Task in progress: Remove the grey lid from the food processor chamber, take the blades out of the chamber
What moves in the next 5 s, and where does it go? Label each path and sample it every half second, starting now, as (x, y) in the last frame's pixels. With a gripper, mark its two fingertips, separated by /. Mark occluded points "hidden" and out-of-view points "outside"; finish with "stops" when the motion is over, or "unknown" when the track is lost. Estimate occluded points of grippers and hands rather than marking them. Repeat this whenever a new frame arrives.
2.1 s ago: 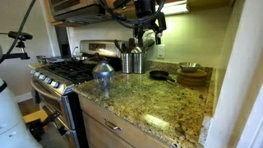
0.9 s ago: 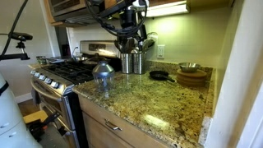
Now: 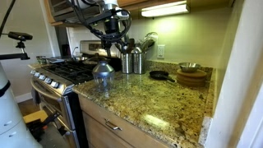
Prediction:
grey conical lid: (103, 69) (103, 69) (103, 69) (103, 69) (103, 69) (103, 69) (103, 69) (103, 69) (103, 69) (105, 66) (108, 59)
gripper: (125, 54)/(111, 56) (113, 55)/(100, 55) (109, 58)/(96, 57) (109, 63)/(97, 62) (107, 64)/(99, 63) (109, 62)/(98, 61) (109, 63)/(99, 62) (109, 64)/(100, 63) (109, 63)/(101, 62) (109, 61)/(101, 61) (112, 53)/(104, 53)

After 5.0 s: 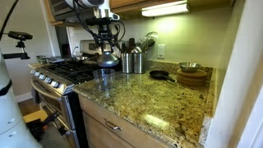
grey conical lid: (108, 59) (124, 60) (136, 73) (138, 84) (138, 87) stops
gripper: (112, 53)/(104, 53) (129, 52)/(121, 53) (141, 65)/(133, 65) (143, 78)/(136, 77) (143, 81)/(136, 79) (145, 75)/(134, 73) (134, 60)/(121, 59) (117, 55)/(103, 55) (107, 61)/(95, 61) (107, 68)/(96, 68) (107, 71)/(98, 72)

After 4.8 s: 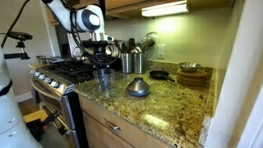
food processor blades with grey shaft: (105, 81) (105, 81) (105, 81) (105, 80) (105, 78) (105, 74) (106, 64) (111, 60) (120, 64) (124, 73) (122, 81)
gripper: (107, 70)/(98, 71) (108, 72)/(98, 73) (109, 74)/(100, 74) (107, 77)/(103, 77) (107, 76)/(103, 76) (107, 70)/(103, 70) (107, 60)/(103, 60) (113, 53)/(109, 54) (125, 57)/(120, 58) (127, 69)/(122, 69) (124, 78)/(120, 78)

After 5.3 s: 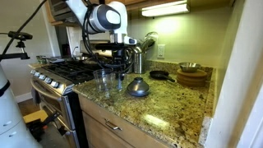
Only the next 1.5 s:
gripper: (122, 80)/(118, 79) (120, 82)/(116, 81) (119, 85)/(115, 84) (122, 83)/(114, 82)

